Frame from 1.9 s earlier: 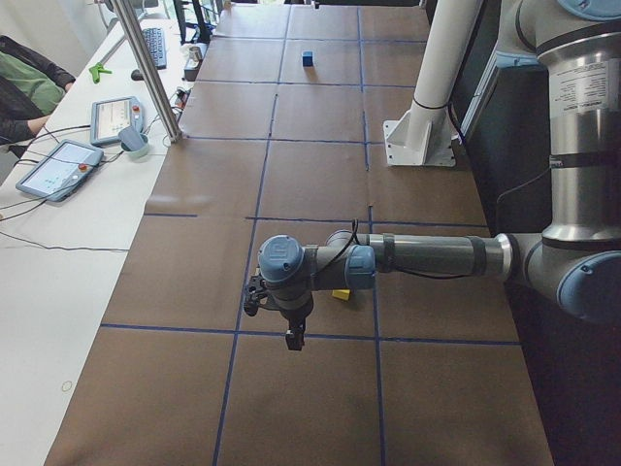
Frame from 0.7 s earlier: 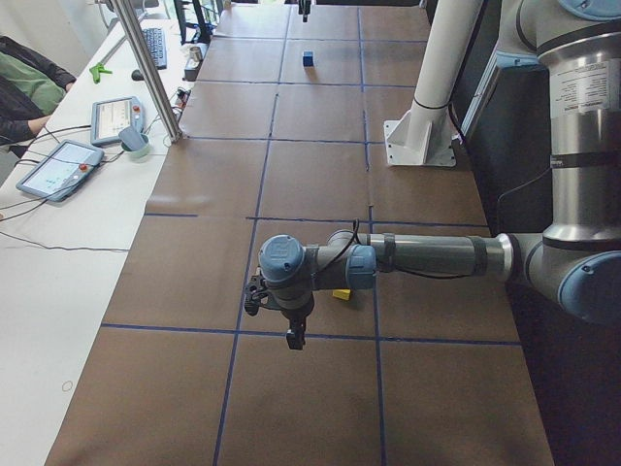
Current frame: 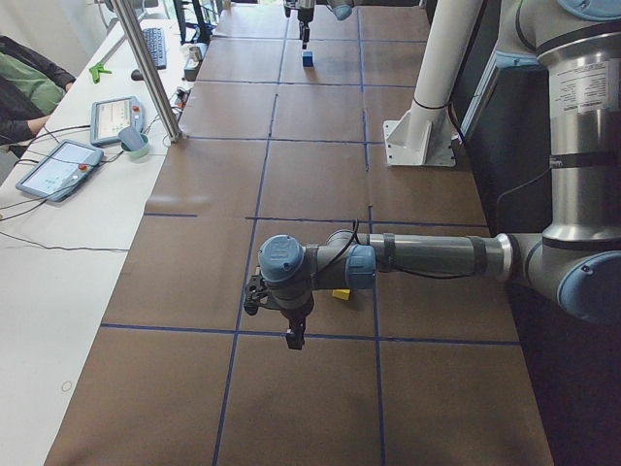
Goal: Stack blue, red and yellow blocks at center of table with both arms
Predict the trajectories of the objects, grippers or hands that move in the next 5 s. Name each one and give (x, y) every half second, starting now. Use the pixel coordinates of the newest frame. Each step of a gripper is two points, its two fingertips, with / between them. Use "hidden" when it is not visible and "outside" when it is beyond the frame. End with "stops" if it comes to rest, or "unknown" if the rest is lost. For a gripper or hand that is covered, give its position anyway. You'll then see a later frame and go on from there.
blue block: (308, 59) (308, 59) (308, 59) (304, 59) (300, 67) (297, 95) (297, 114) (299, 126) (302, 138) stops
robot's right gripper: (305, 52)/(303, 44) (308, 59)/(306, 50) (312, 65)/(310, 55) (311, 66)/(309, 61) (301, 69)/(300, 64) (298, 98)/(297, 92) (301, 133)/(303, 126) (305, 145)/(307, 137) (305, 146)/(307, 133) (293, 122)/(296, 109) (277, 75)/(277, 64)

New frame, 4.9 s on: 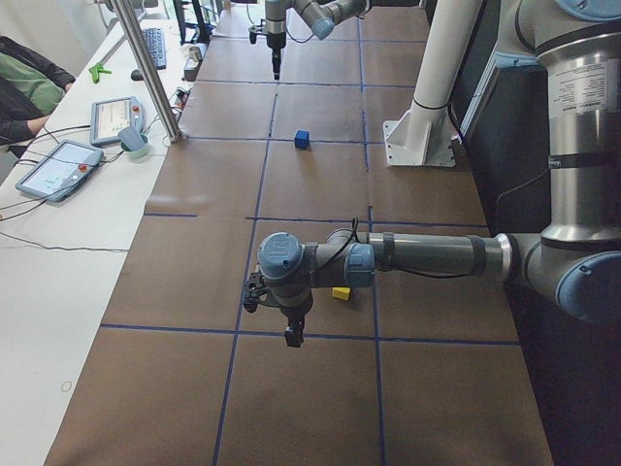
red block: hidden hidden hidden (323, 263) (323, 263) (323, 263) (323, 263) (323, 261) (315, 238) (308, 211) (306, 178)
robot's left gripper: (300, 340)/(306, 306) (282, 326)/(290, 293) (261, 311)/(274, 280) (261, 282)/(277, 256) (288, 267)/(298, 241) (311, 266)/(317, 242) (319, 272)/(325, 249) (321, 272)/(325, 256) (315, 250)/(319, 237) (298, 196)/(301, 184) (300, 146)/(302, 136)
robot's right gripper: (279, 85)/(280, 74) (283, 37)/(278, 28) (313, 10)/(307, 2) (326, 4)/outside stops

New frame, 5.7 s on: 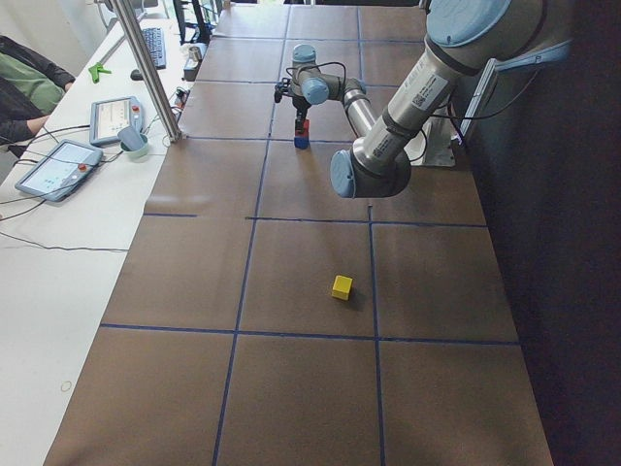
robot's left gripper: (301, 135)/(303, 126) (301, 136)/(304, 127) (302, 137)/(304, 128) (301, 136)/(305, 123) (293, 133)/(299, 117) (279, 183)/(290, 165) (306, 266)/(317, 242) (329, 303)/(335, 275) (332, 305)/(337, 277) (338, 299)/(342, 272) (344, 299)/(349, 274)

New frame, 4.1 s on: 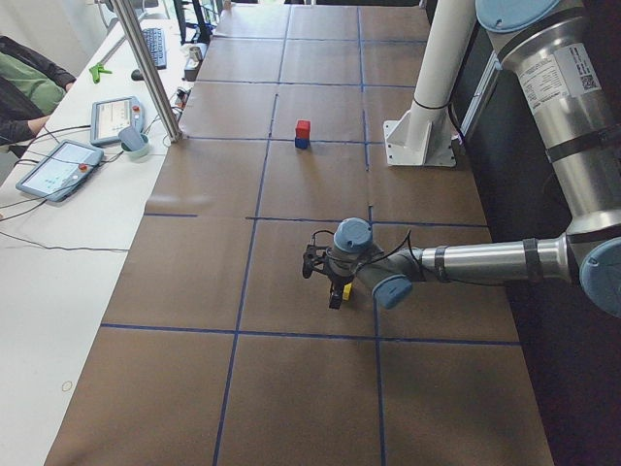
yellow block: (343, 287) (343, 287) (343, 287) (340, 282) (334, 262) (322, 218) (307, 158) (304, 141) (302, 127) (301, 117) (301, 118)
robot's left gripper: (333, 304)/(337, 276) (338, 299)/(343, 272) (344, 300)/(350, 275) (344, 299)/(350, 279) (339, 280)/(343, 266) (320, 233)/(324, 221) (308, 163)/(311, 153) (306, 128)/(309, 119) stops

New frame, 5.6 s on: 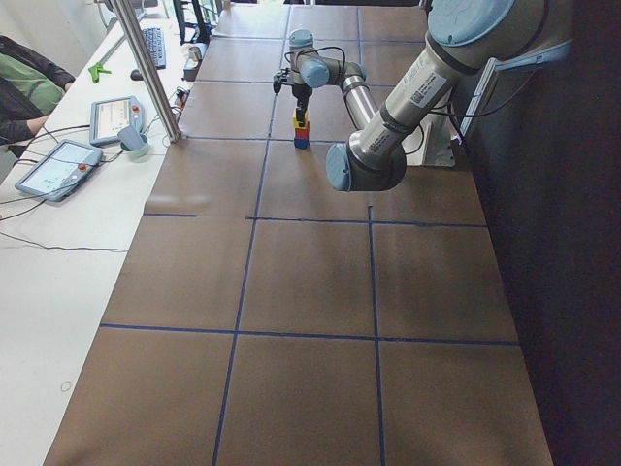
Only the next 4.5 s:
robot's left gripper: (302, 128)/(305, 115) (292, 124)/(296, 108) (277, 157)/(284, 140) (261, 236)/(273, 213) (289, 310)/(296, 279) (310, 346)/(314, 311) (317, 365)/(320, 329) (315, 365)/(318, 329) (309, 354)/(314, 318) (308, 353)/(313, 317)

